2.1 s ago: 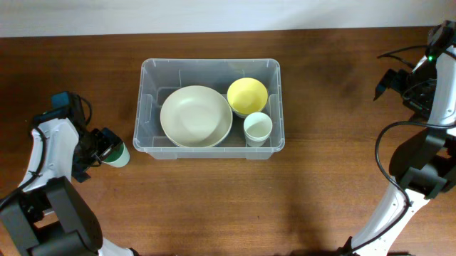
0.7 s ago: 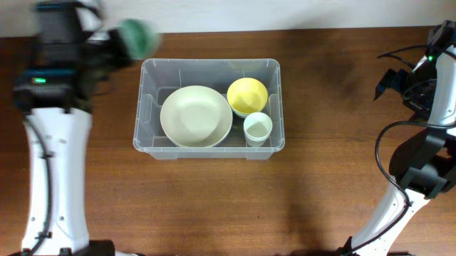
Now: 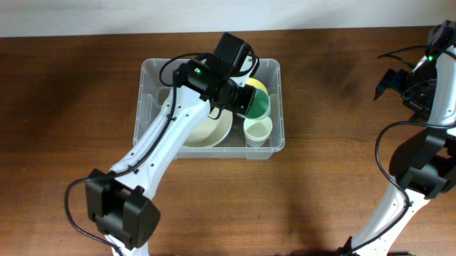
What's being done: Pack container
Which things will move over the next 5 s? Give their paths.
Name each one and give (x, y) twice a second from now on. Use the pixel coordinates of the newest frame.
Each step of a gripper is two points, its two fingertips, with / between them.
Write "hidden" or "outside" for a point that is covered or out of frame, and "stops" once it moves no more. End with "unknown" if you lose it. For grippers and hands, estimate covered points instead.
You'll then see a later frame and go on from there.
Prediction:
green cup: (256, 105) (254, 112) (255, 117) (256, 122) (258, 126) stops
robot's left gripper: (241, 102)/(242, 102) (240, 109)/(240, 109) (241, 112)/(247, 114) (190, 89)/(226, 101) (76, 101)/(129, 94) (52, 165)/(111, 151) (53, 177)/(111, 162) (119, 99)/(164, 113) (129, 132)/(170, 145) (117, 148)/(162, 157) (115, 153)/(159, 158)

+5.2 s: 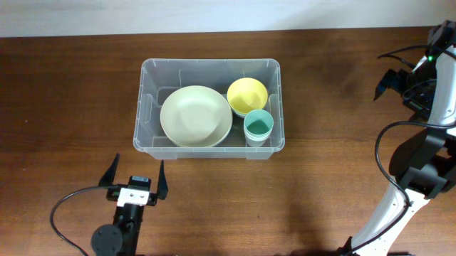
robot's right gripper: (377, 99)/(408, 119) (377, 99)/(408, 119) (377, 99)/(408, 119) (377, 99)/(408, 119) (378, 85)/(409, 104) (379, 33)/(420, 50) (352, 82)/(401, 83) (338, 142)/(383, 139) (333, 147)/(377, 145) (326, 150)/(366, 147) (320, 156)/(358, 154)

